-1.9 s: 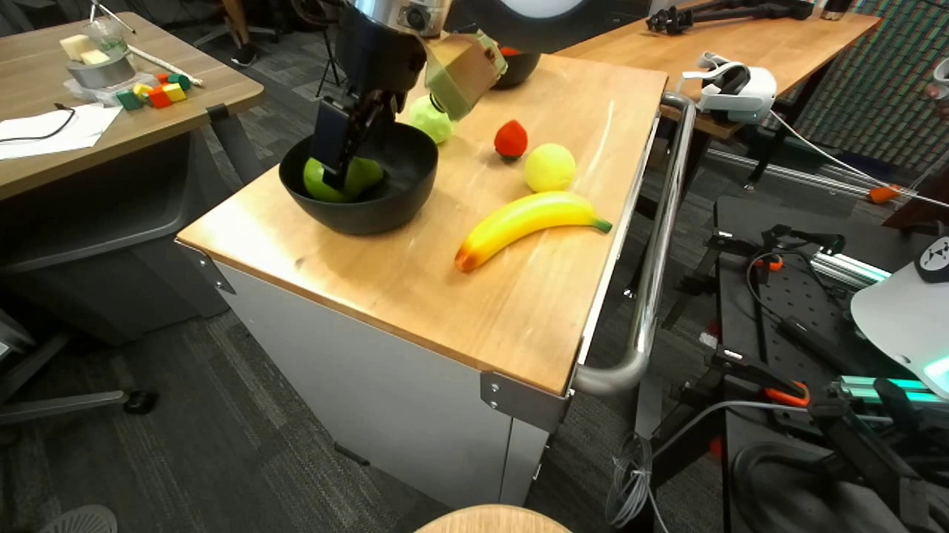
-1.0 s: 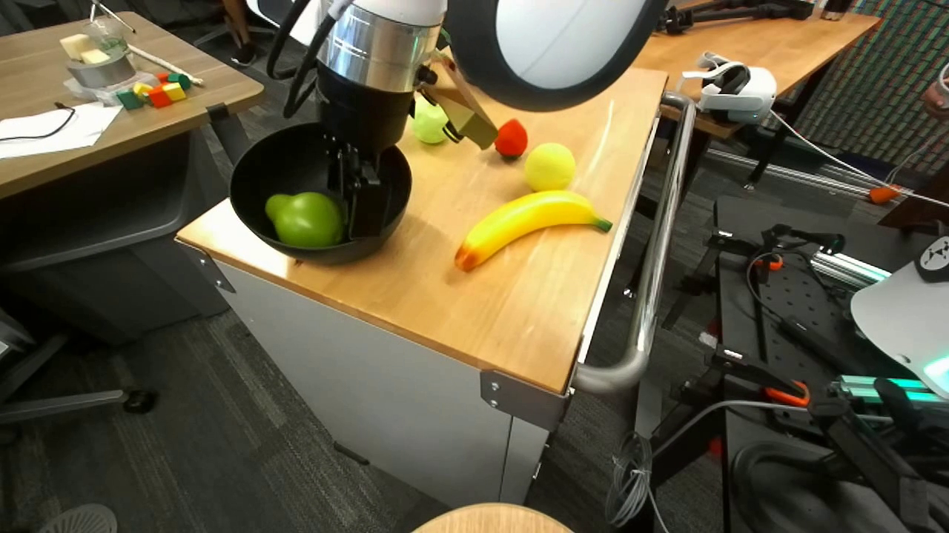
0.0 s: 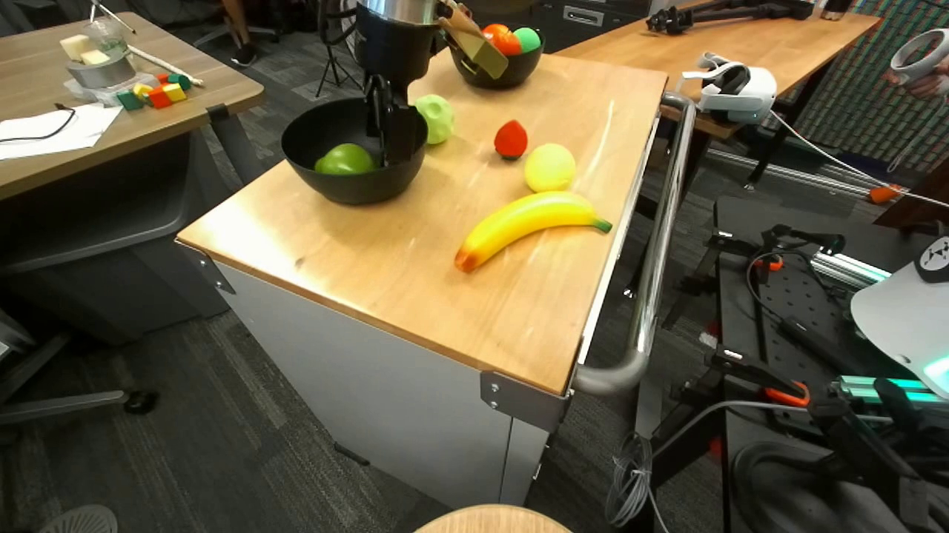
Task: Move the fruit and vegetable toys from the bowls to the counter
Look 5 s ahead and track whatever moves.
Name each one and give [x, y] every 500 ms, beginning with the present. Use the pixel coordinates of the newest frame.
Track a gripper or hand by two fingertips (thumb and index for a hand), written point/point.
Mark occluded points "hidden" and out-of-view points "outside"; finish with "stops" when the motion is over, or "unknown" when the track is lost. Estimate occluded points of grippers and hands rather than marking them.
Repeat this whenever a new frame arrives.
green toy avocado: [346, 164] [347, 166] [347, 166] [347, 161] [346, 154] [333, 137] [324, 68] [334, 0] hidden [543, 70] [541, 80]
human hand: [908, 71]/[894, 84] [903, 72]/[889, 87] [894, 92]/[879, 106] [885, 104]/[869, 118] [891, 105]/[874, 119] [896, 96]/[879, 111] outside outside outside outside outside
gripper: [373, 139]/[388, 180] [356, 128]/[357, 162] [350, 125]/[349, 160] [349, 152]/[352, 188] [360, 159]/[367, 193] [358, 162]/[363, 188] [318, 95]/[324, 121] outside outside/[544, 13] [544, 79]/[556, 106] [538, 89]/[551, 116]

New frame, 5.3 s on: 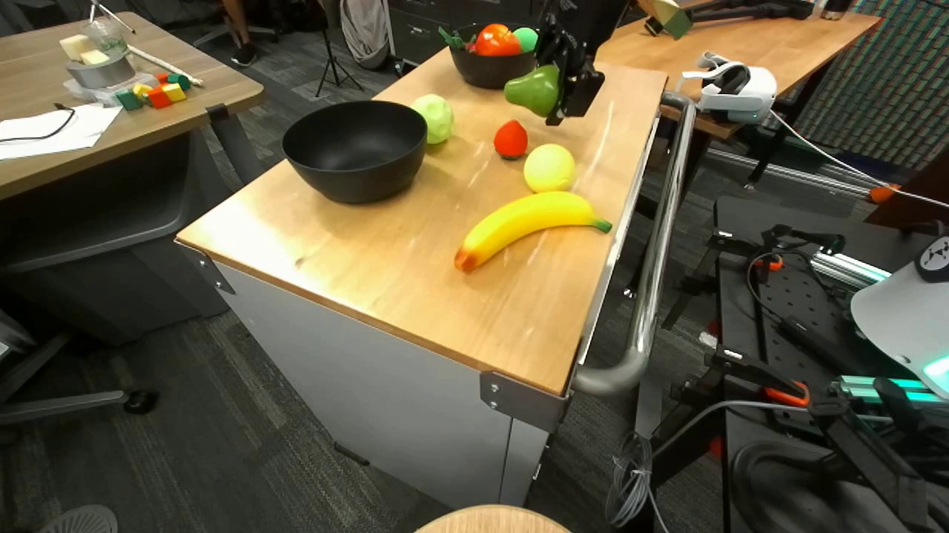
green toy avocado: [538, 90] [530, 91] [522, 91] [515, 92] stops
red toy radish with green leaves: [472, 46] [472, 46] [472, 46] [472, 46] [472, 46] [472, 46] [472, 46] [472, 46] [470, 45] [468, 43] [458, 27]
human hand: outside outside outside outside outside [922, 95]/[904, 110] [927, 104]/[906, 120] [924, 124]/[906, 141] [925, 115]/[907, 130] [927, 101]/[908, 116] [925, 62]/[909, 76]
gripper: [535, 101]/[549, 128] [518, 84]/[540, 120] [488, 22]/[516, 45] outside outside outside outside/[474, 14] [457, 17]/[465, 40] [449, 44]/[453, 56] [446, 45]/[447, 46] [440, 5]/[440, 7]

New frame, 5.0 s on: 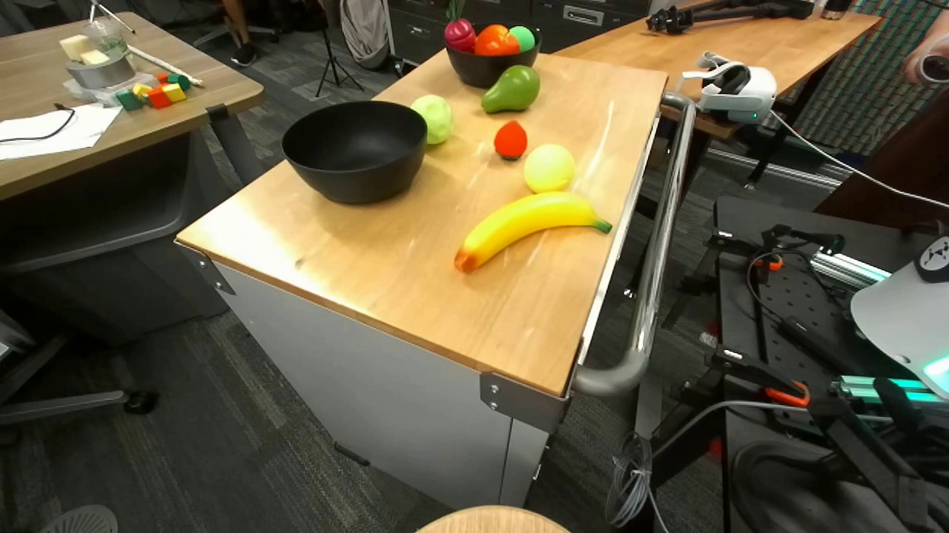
red toy radish with green leaves: [458, 27] [423, 6] [412, 38] [430, 76] stops
human hand: [925, 62]/[909, 76] [943, 73]/[933, 85] [947, 101]/[942, 111] outside [939, 50]/[930, 64] [931, 48]/[920, 64] [928, 62]/[916, 78] [929, 84]/[918, 99] [934, 95]/[920, 110] [931, 105]/[916, 121] [934, 84]/[922, 102]
gripper: [440, 5]/[440, 7] outside [392, 9]/[392, 10] [411, 30]/[413, 34] outside outside outside [524, 24]/[496, 32] [503, 32]/[473, 36] [508, 36]/[480, 41] [507, 40]/[485, 46]

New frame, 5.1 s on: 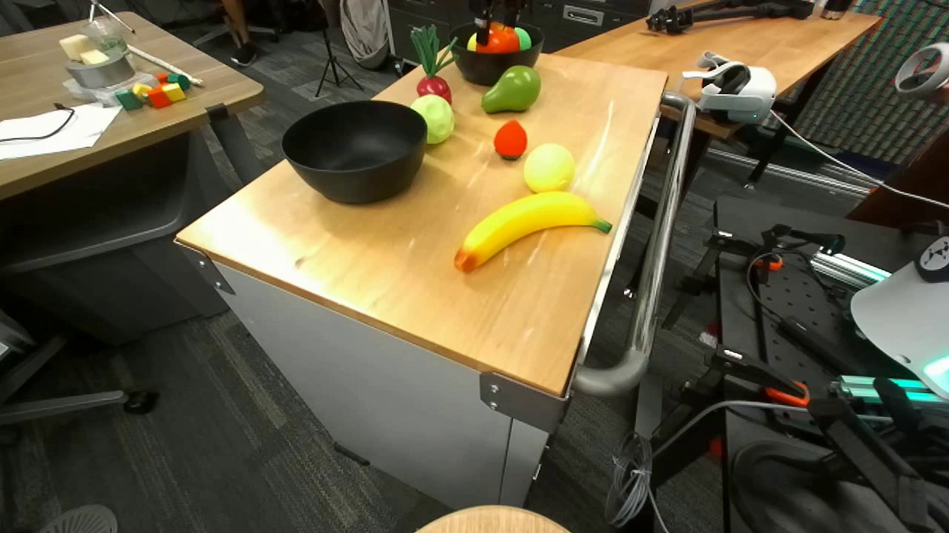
red-orange toy pepper: [498, 41] [482, 17] [523, 0] [559, 32] [595, 63] [620, 90] [600, 97] [590, 107] [597, 113] [588, 103] [596, 111]
human hand: [936, 77]/[924, 95] outside outside outside outside outside outside [927, 65]/[917, 84] [920, 78]/[909, 102] [896, 85]/[884, 109] [889, 96]/[877, 119]
gripper: [506, 40]/[484, 46] outside outside [558, 59]/[571, 66] [570, 83]/[594, 94] outside/[567, 6] outside outside outside/[505, 8] [525, 15]/[504, 26] [527, 36]/[505, 50]

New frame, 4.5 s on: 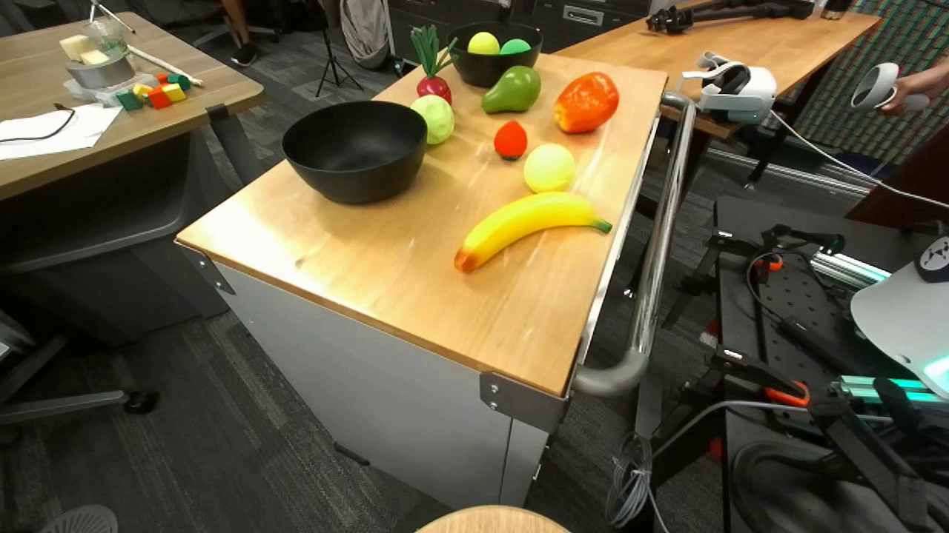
green ball: [515, 55] [515, 55] [511, 48] [514, 33] [554, 7] [610, 35] [601, 68] [595, 69] [593, 64] stops
human hand: [894, 86]/[882, 110] [889, 97]/[877, 119] outside outside outside outside outside outside outside [873, 59]/[871, 82] [841, 98]/[843, 117]
gripper: [525, 16]/[504, 27] [526, 37]/[505, 51] [518, 52]/[507, 61] [506, 21]/[498, 29] outside [606, 26]/[612, 36] [598, 41]/[608, 60] [580, 24]/[593, 47] outside outside outside/[488, 16]

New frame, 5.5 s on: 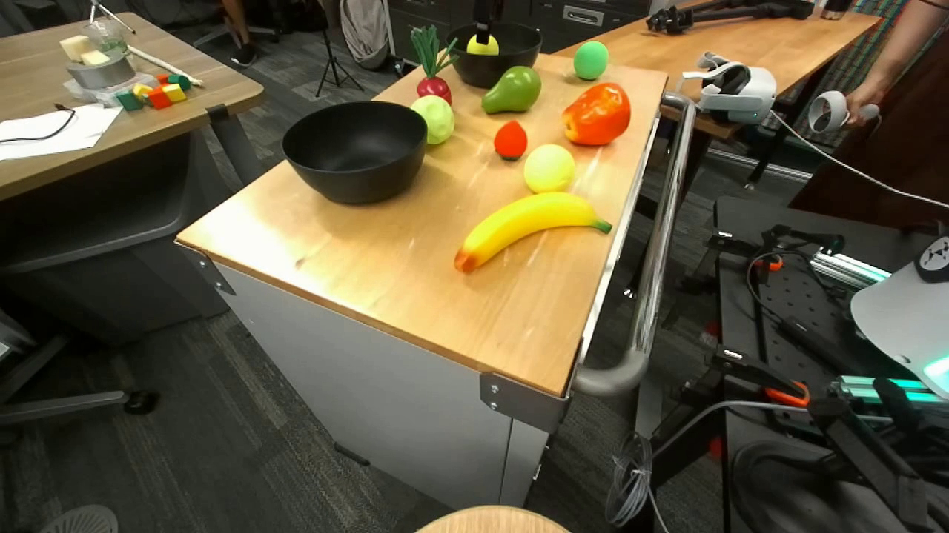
yellow toy lemon: [483, 47] [495, 47] [506, 46] [505, 45] [502, 45] [502, 45] [505, 46] [504, 25] hidden [569, 10] [576, 37]
human hand: [842, 107]/[848, 124] [851, 107]/[854, 126] [859, 108]/[861, 129] [870, 106]/[872, 127] [881, 103]/[885, 124] [889, 100]/[893, 121] [894, 95]/[898, 118] outside outside outside outside
gripper: [495, 22]/[483, 44] [498, 30]/[487, 53] [488, 46]/[480, 62] [470, 53]/[469, 55] [465, 34]/[461, 47] [493, 36]/[486, 60] [503, 58]/[498, 75] [499, 51]/[497, 60] outside [547, 26]/[551, 31] [565, 74]/[570, 79]

